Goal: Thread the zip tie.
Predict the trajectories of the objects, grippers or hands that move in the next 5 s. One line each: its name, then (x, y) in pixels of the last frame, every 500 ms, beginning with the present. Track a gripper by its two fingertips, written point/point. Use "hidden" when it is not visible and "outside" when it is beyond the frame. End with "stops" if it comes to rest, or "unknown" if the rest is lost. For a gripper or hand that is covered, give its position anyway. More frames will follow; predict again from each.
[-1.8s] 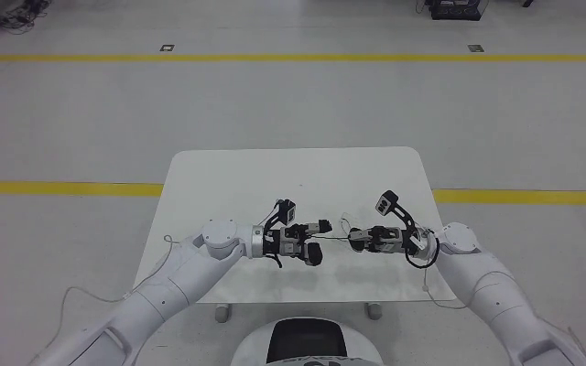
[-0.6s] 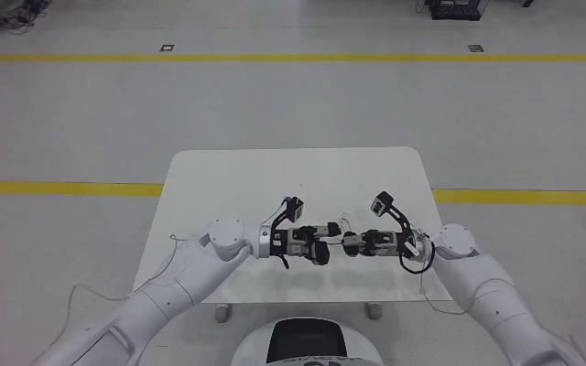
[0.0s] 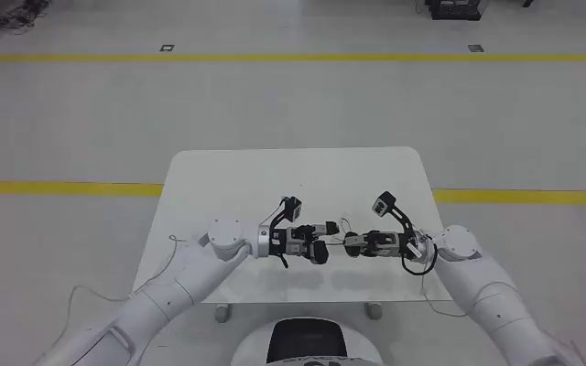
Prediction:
robot's left gripper: (326, 254)/(336, 227) (327, 256)/(338, 230) (333, 253)/(341, 236) (335, 249)/(340, 237) (336, 247)/(340, 239) (338, 247)/(339, 243) (338, 245)/(339, 243) (338, 245)/(338, 243) (338, 245)/(338, 244) (337, 244)/(338, 244) (336, 239)/(336, 239)
robot's right gripper: (343, 242)/(343, 243) (342, 242)/(342, 243) (341, 243)/(341, 243) (339, 241)/(339, 241) (339, 242)/(339, 242) (339, 243)/(338, 243) (339, 244)/(339, 244) (338, 245)/(338, 245) (338, 245)/(338, 245) (350, 232)/(344, 249) (357, 228)/(348, 253)

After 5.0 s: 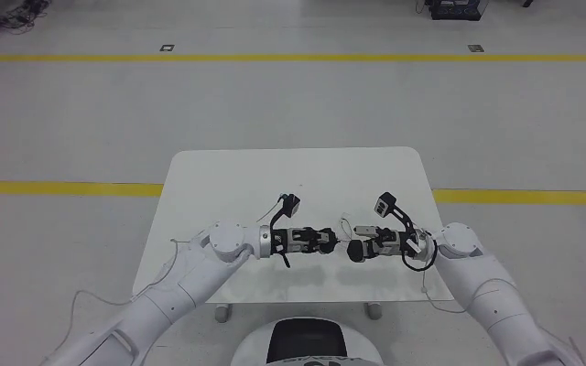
black zip tie: (320, 241) (313, 230) (303, 220) (298, 216) stops
robot's left gripper: (336, 239)/(336, 239) (327, 223)/(327, 223) (319, 215)/(319, 215) (312, 208)/(312, 208) stops
robot's right gripper: (357, 228)/(348, 253) (357, 228)/(348, 253) (357, 228)/(348, 253) (347, 228)/(346, 248) (335, 235)/(356, 246) (335, 230)/(369, 232) (336, 230)/(375, 228) (332, 223)/(373, 213) (330, 231)/(369, 218) (329, 233)/(369, 217) (340, 234)/(360, 225)

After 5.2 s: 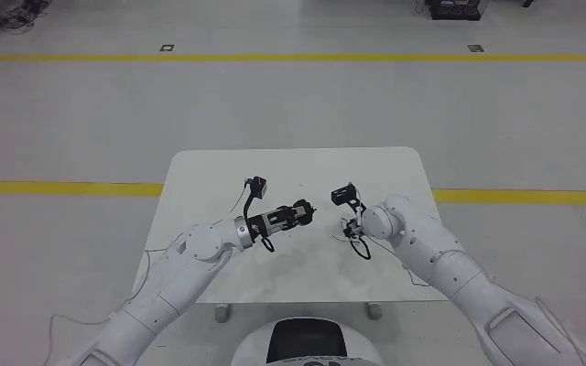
black zip tie: (344, 230) (344, 230) (344, 230) (344, 230) (344, 230) (345, 228) (348, 223) (352, 219) (351, 196) (349, 187) (348, 188)
robot's right gripper: (344, 232)/(353, 229) (345, 232)/(347, 231) (343, 230)/(346, 229) (343, 231)/(345, 230) (343, 231)/(346, 230) (344, 226)/(344, 226) (345, 219)/(346, 219) (350, 213)/(350, 213) (348, 190)/(349, 190) (349, 182)/(350, 182) (354, 178)/(354, 178)

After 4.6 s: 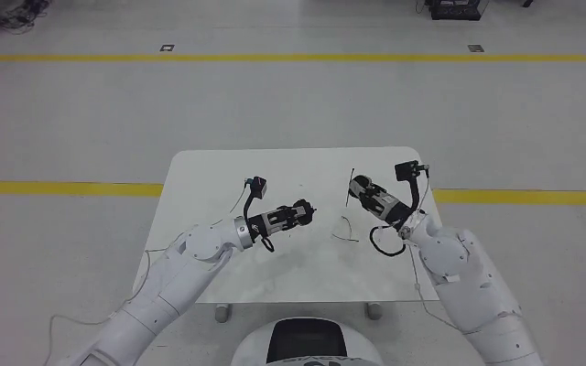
black zip tie: (349, 187) (347, 188) (346, 190) (344, 192) (336, 199) (336, 199) (327, 200) stops
robot's right gripper: (349, 182)/(349, 182) (354, 181)/(354, 180) (347, 188)/(347, 188) (346, 189)/(346, 188) (337, 195)/(337, 195) (337, 195)/(337, 195) (328, 196)/(328, 196) stops

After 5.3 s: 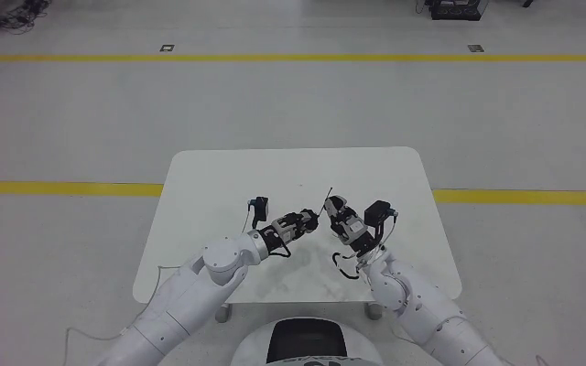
robot's right gripper: (326, 198)/(326, 198) (322, 200)/(322, 200) (323, 201)/(324, 201) (322, 203)/(322, 202) (321, 204)/(322, 204) (319, 206)/(324, 203) (319, 215)/(347, 199) (322, 209)/(345, 200) (328, 203)/(335, 209) (343, 205)/(333, 221) (356, 215)/(333, 233)

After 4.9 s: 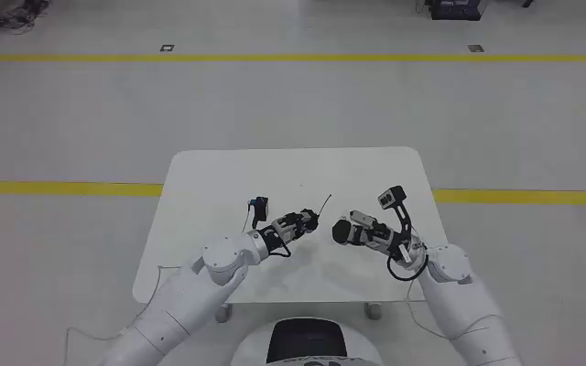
black zip tie: (303, 222) (303, 222) (303, 222) (306, 219) (310, 215) (312, 214) stops
black zip tie: (321, 209) (321, 209) (321, 209) (323, 204) (325, 200) stops
robot's left gripper: (315, 214)/(315, 214) (315, 214)/(315, 214) (315, 214)/(315, 214) (317, 209)/(317, 209) (321, 209)/(321, 208) stops
robot's right gripper: (354, 213)/(333, 230) (356, 216)/(333, 233) (360, 213)/(334, 240) (371, 206)/(337, 242) (370, 205)/(336, 244) (372, 204)/(336, 246) (380, 201)/(336, 241) (374, 204)/(331, 243) (351, 216)/(335, 230) (346, 222)/(334, 232) (343, 229)/(339, 232)

